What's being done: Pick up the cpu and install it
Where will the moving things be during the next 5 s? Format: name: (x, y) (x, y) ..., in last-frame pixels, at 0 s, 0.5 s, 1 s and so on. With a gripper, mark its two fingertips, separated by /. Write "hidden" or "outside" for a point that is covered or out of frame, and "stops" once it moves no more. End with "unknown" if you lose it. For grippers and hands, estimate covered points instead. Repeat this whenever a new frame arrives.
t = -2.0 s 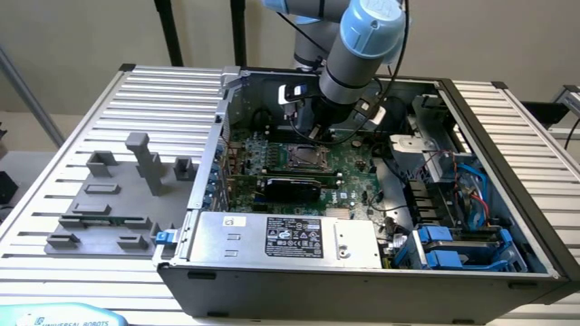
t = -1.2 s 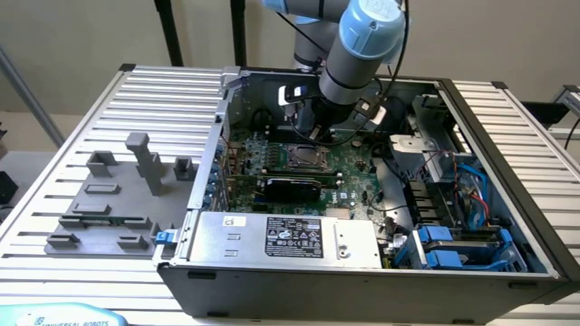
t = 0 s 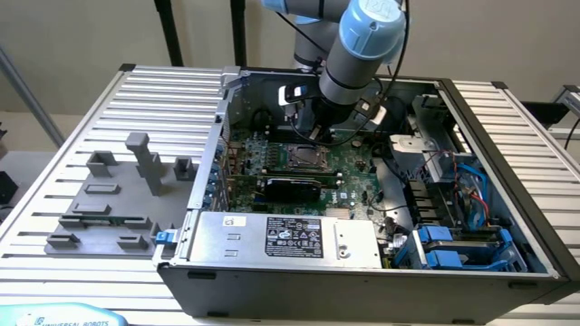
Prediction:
gripper: (312, 144)/(312, 144) (312, 143)/(312, 143) (311, 143)/(311, 142) (309, 142)/(309, 142) (307, 142)/(307, 142) (305, 142)/(305, 142) (303, 142)/(303, 142) (301, 142)/(301, 142) stops

